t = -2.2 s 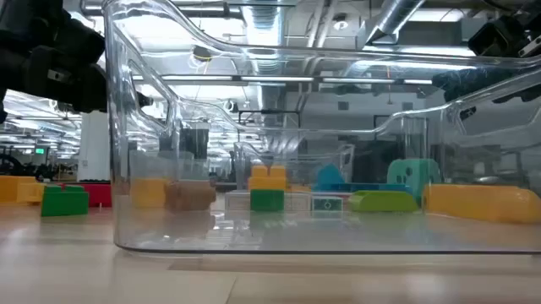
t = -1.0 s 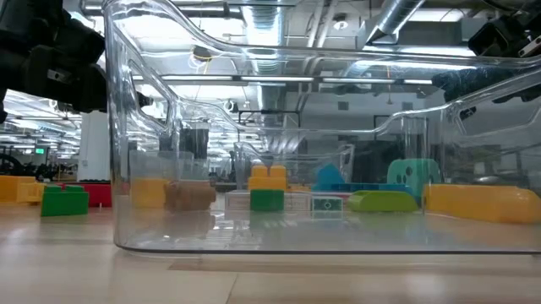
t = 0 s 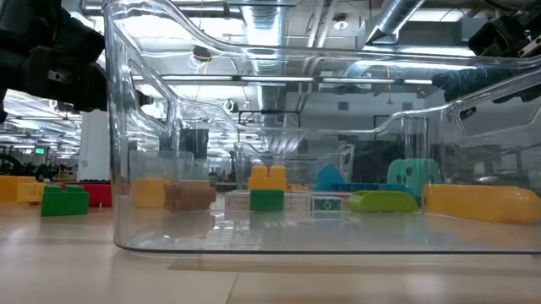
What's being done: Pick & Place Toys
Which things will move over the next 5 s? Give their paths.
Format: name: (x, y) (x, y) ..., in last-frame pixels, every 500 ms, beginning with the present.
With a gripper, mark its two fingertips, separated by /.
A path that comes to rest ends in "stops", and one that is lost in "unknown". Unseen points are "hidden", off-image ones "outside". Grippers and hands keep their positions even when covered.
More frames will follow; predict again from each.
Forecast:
robot's left gripper: (150, 102)/(150, 102) (153, 89)/(153, 89) outside outside outside outside (198, 42)/(193, 36) (156, 96)/(155, 91) (79, 148)/(63, 145) (37, 164)/(2, 176) (41, 159)/(8, 174)
robot's right gripper: (432, 83)/(432, 83) (431, 78)/(431, 78) (431, 62)/(431, 62) (432, 35)/(432, 35) outside outside outside outside stops

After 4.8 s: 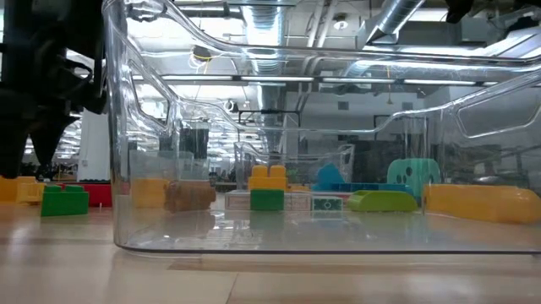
yellow toy block: (14, 189) (14, 189) (14, 189) (14, 189) (17, 186) (21, 177) (35, 166) (67, 142) (161, 59) hidden hidden
robot's left gripper: (45, 161)/(10, 175) (40, 164)/(11, 179) (32, 179)/(9, 192) (20, 182)/(1, 195) (20, 184)/(8, 192) (26, 181)/(21, 183) (40, 179)/(39, 179) (69, 158)/(69, 158) (193, 40)/(193, 40) outside outside

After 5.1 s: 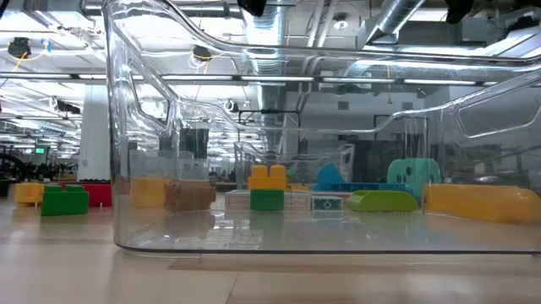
yellow toy block: hidden hidden (306, 0) hidden hidden hidden hidden hidden hidden (386, 26) (386, 115)
robot's left gripper: outside (286, 32)/(282, 29) (305, 28)/(296, 14) outside outside outside outside outside outside outside outside
robot's right gripper: outside outside outside outside outside outside outside outside outside (394, 8)/(379, 19) (400, 82)/(381, 89)

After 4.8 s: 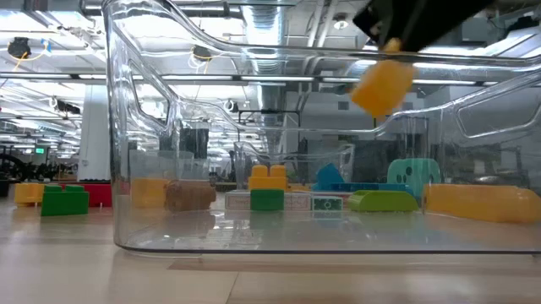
yellow toy block: (385, 82) (388, 165) (390, 198) stops
long green toy block: (65, 201) (65, 201) (65, 201) (65, 201) (65, 201) (65, 201) (65, 201) (59, 200) (54, 200) stops
robot's left gripper: outside outside (219, 7)/outside (173, 68)/(171, 62) (182, 67)/(185, 61) (161, 120)/(154, 117) (124, 156)/(115, 160) (104, 191)/(97, 197) (102, 194)/(94, 201) (101, 195)/(96, 200) (115, 186)/(111, 192)
robot's right gripper: (397, 65)/(381, 72) (401, 90)/(384, 95) (376, 60)/(373, 61) (388, 29)/(382, 34) (384, 33)/(379, 38) stops

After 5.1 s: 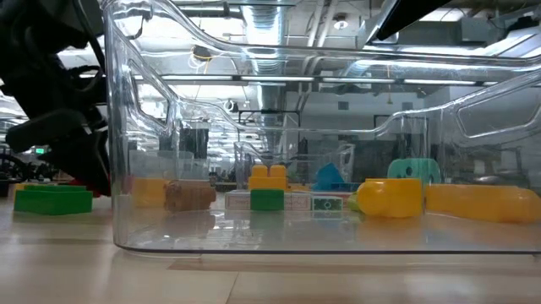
long red toy block: (101, 187) (152, 93) (189, 0) (289, 5) (309, 4) (309, 4) (309, 4) (311, 4) (332, 6) (363, 6) (397, 37)
robot's left gripper: (117, 184)/(113, 190) (169, 89)/(167, 86) outside outside/(314, 2) outside/(330, 2) outside outside outside (288, 6)/(301, 26) (254, 10)/(265, 21) outside
robot's right gripper: (386, 34)/(380, 38) (382, 33)/(376, 35) (356, 6)/(357, 11) outside outside outside outside/(336, 2) outside outside outside/(372, 1) (402, 19)/(389, 25)

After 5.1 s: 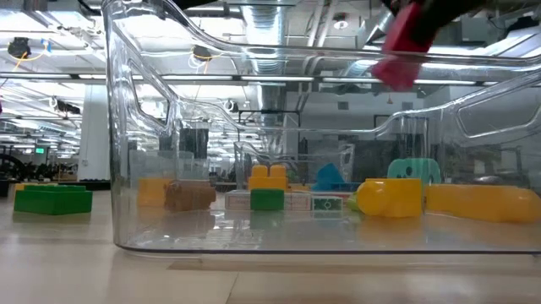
yellow toy block: (390, 198) (390, 198) (390, 198) (381, 195) stops
long red toy block: (407, 47) (440, 63) (424, 95) (471, 196) (480, 218) stops
long green toy block: (53, 200) (53, 200) (53, 200) (53, 200) (53, 200) (53, 200) (53, 200) (53, 200) (54, 200) (62, 192) (125, 90)
robot's left gripper: outside outside outside outside (216, 13)/(218, 6) (167, 90)/(142, 77) (121, 152)/(81, 149) (93, 179)/(38, 180) (81, 208)/(31, 216) (78, 202)/(57, 204) (153, 82)/(141, 75)
robot's right gripper: (416, 38)/(400, 43) (444, 40)/(423, 47) (435, 45)/(411, 53) (441, 43)/(406, 54) (442, 47)/(408, 57) (440, 50)/(408, 61) (440, 50)/(408, 61) (440, 50)/(409, 61) (439, 50)/(408, 60) (438, 47)/(407, 58) (383, 24)/(360, 33)

